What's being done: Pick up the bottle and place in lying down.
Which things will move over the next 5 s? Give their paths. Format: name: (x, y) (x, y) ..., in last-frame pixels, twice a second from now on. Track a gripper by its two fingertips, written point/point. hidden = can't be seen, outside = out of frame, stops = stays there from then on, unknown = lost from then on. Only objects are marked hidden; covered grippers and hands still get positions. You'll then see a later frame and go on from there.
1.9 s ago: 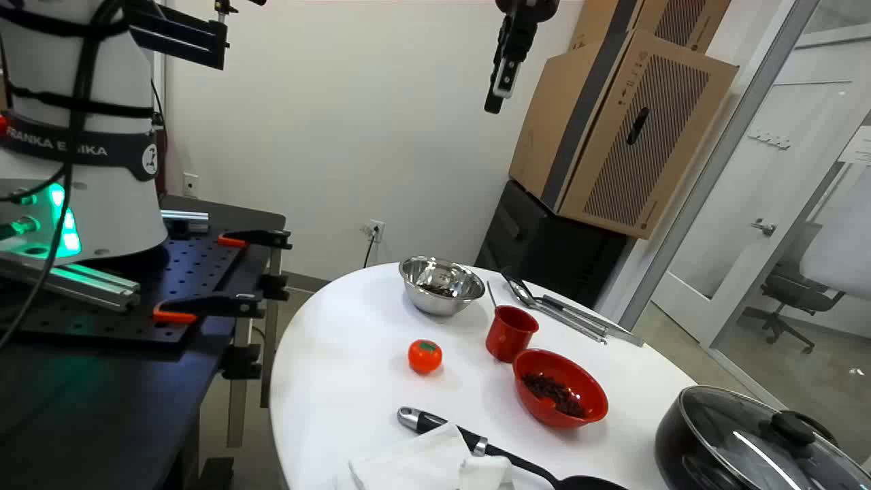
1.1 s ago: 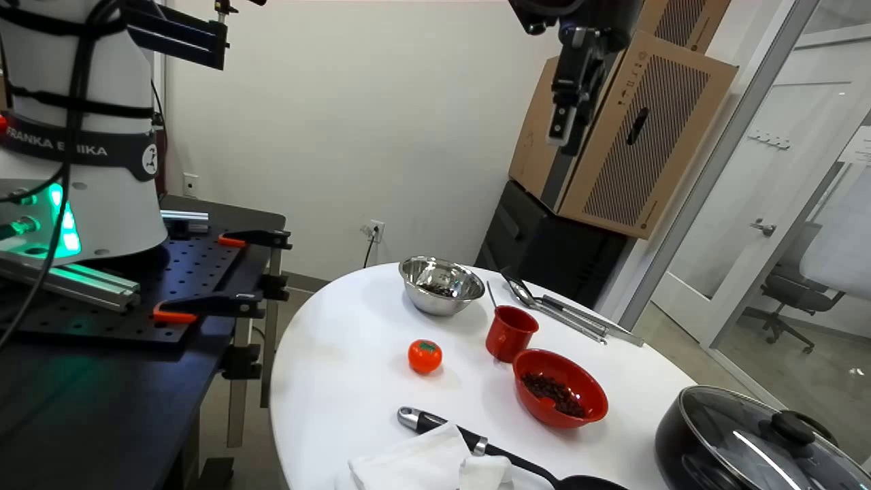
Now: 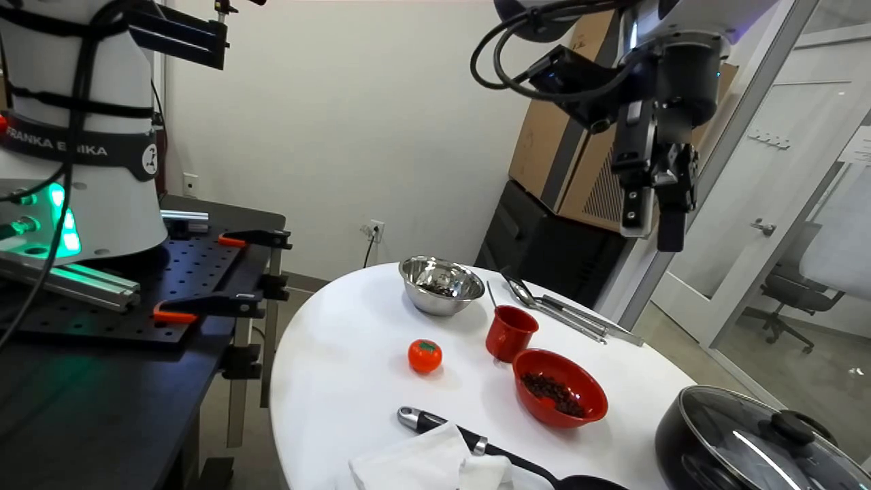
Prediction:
gripper: (642, 239)/(674, 254) (621, 281)/(680, 273) (656, 362)/(734, 339) (598, 389)/(674, 368) (592, 393)/(664, 371) (618, 366)/(676, 347) (538, 443)/(598, 429) outside/(597, 485) outside/(615, 487) (585, 484)/(643, 465) (584, 489)/(642, 471)

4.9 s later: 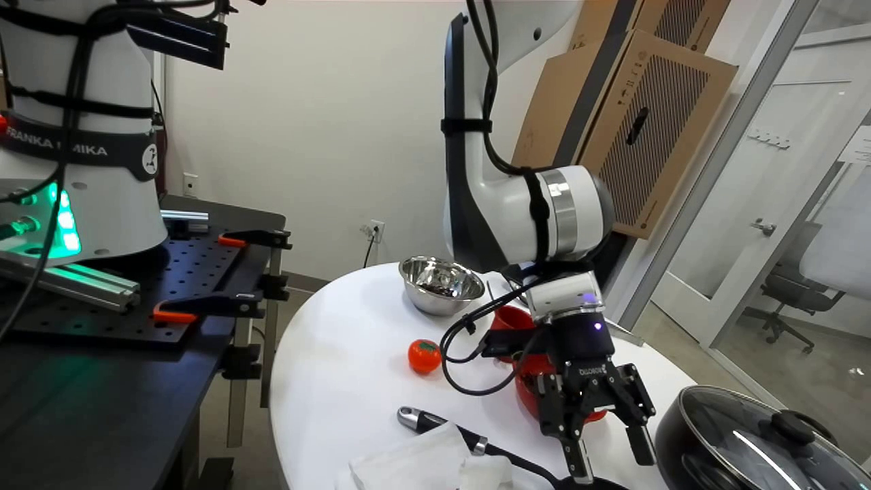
small gray bottle: hidden hidden hidden hidden hidden hidden hidden hidden (550, 440) (506, 409) (461, 378)
gripper: (589, 482)/(646, 464) outside outside outside outside outside outside outside/(668, 486) (571, 467)/(587, 457) (488, 438)/(502, 429) (471, 403)/(484, 396)

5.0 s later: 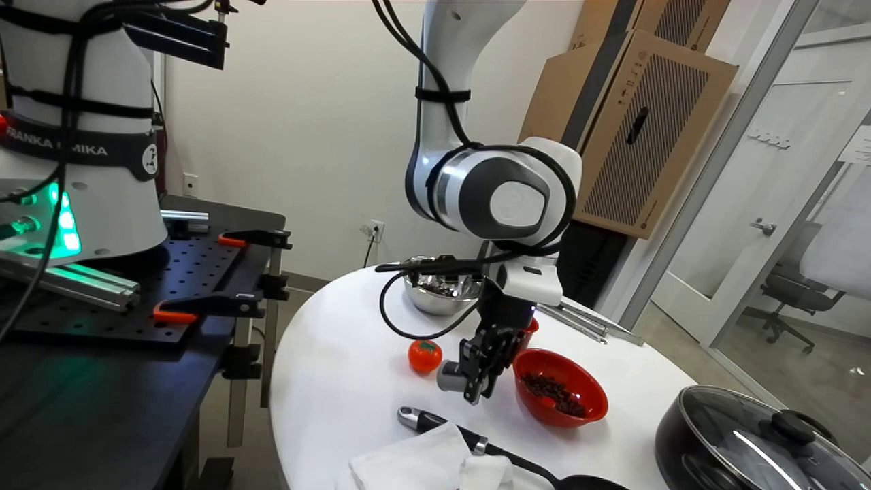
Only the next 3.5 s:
small gray bottle: (461, 378) (456, 390) (457, 399) (462, 404) (454, 409) stops
gripper: (471, 403)/(484, 396) (460, 409)/(473, 404) (460, 431)/(472, 427) (466, 437)/(482, 433) (469, 437)/(501, 427) (489, 423)/(521, 411) (514, 399)/(548, 384) (563, 388)/(596, 366)

